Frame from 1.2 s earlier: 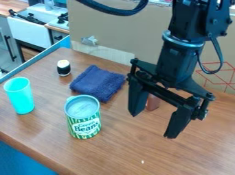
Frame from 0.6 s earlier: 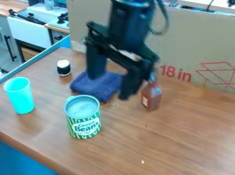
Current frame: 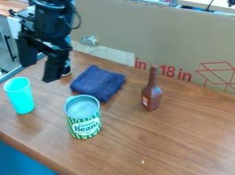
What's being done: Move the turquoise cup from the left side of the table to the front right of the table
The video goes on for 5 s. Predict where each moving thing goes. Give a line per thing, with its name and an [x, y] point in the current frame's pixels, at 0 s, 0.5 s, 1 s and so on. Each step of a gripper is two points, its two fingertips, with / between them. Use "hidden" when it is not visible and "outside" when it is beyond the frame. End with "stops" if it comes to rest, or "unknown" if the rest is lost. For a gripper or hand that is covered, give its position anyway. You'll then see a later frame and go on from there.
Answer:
turquoise cup: [20, 95] [20, 95] [20, 95] [20, 95] [20, 95] [20, 96] [19, 97] [29, 84] [62, 73] [119, 95] [154, 150]
black robot gripper: [26, 66]/[47, 81] [19, 74]/[38, 88] [8, 81]/[27, 92] [2, 82]/[20, 92] [10, 83]/[27, 92] [16, 91]/[35, 100] [19, 98]/[30, 104] [30, 87]/[36, 91] [61, 76]/[66, 81] [117, 101]/[120, 106] [153, 159]/[158, 164]

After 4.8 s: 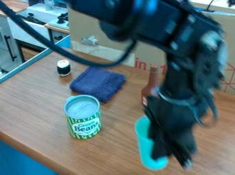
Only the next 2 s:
turquoise cup: [152, 142] [157, 161] [159, 167] [156, 168] [153, 169]
black robot gripper: [151, 152]/[156, 158] [156, 169]/[160, 172] [158, 174]/[163, 174] [144, 155]/[159, 172] [135, 144]/[157, 171]

